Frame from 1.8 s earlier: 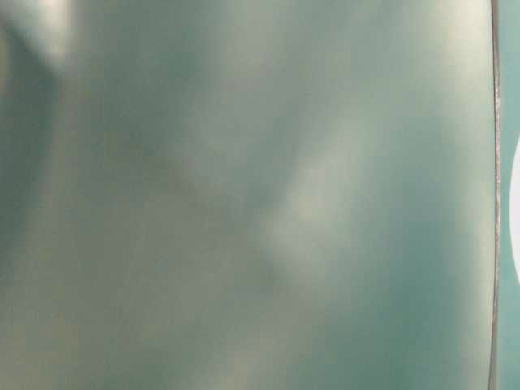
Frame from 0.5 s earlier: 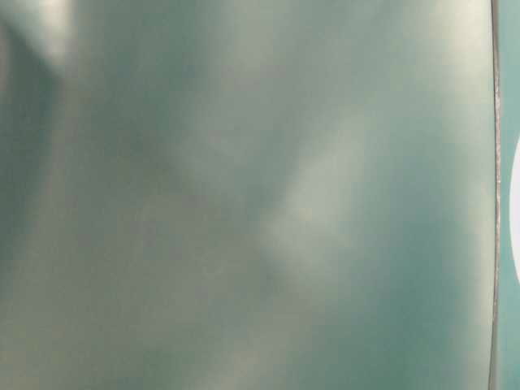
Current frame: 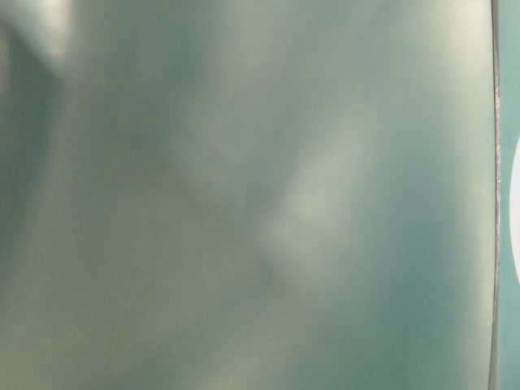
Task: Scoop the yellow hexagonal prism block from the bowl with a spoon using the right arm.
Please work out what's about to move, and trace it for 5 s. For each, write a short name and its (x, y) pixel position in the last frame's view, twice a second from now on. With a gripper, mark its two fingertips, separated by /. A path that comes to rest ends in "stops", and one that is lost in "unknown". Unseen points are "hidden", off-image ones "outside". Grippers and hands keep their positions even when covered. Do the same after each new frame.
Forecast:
red plastic spoon: hidden hidden hidden hidden hidden hidden hidden (509, 45) (491, 53) (479, 61) (473, 74)
robot's right gripper: outside outside outside outside outside outside outside outside outside/(422, 10) (415, 29)/(414, 47) (440, 62)/(435, 79)

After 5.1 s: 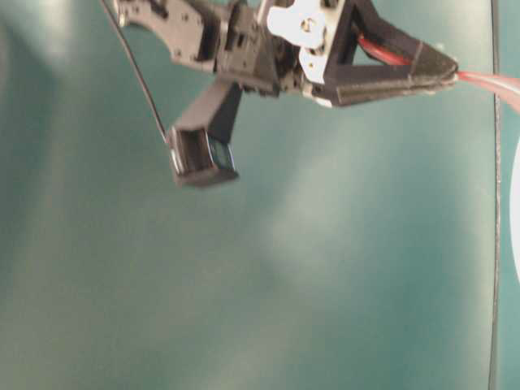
red plastic spoon: (471, 78) (487, 92) (504, 106) (512, 134) (512, 164) (512, 190) (512, 198) (514, 196) (513, 191) stops
robot's right gripper: (447, 68)/(441, 85) (455, 99)/(447, 114) (491, 100)/(480, 115) (507, 138)/(493, 148) (508, 174)/(494, 180) (507, 206)/(494, 208) (504, 216)/(490, 216) outside/(506, 208) (511, 198)/(497, 198) (508, 197)/(493, 196) (513, 197)/(497, 195)

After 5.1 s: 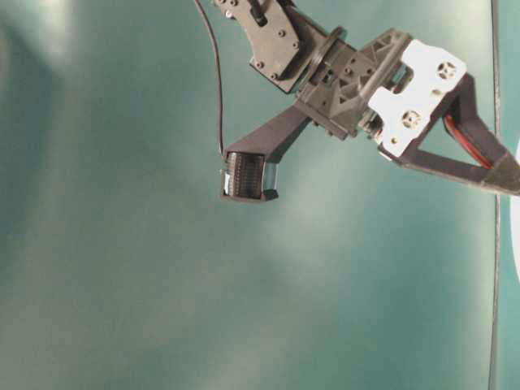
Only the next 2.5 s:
red plastic spoon: (515, 187) (517, 175) (514, 171) (504, 173) (463, 183) (417, 167)
yellow hexagonal prism block: hidden hidden hidden (517, 261) (470, 242) (419, 221)
robot's right gripper: (516, 196)/(500, 194) outside/(512, 190) outside/(502, 178) (497, 166)/(480, 165) (438, 141)/(428, 142) (382, 113)/(380, 118)

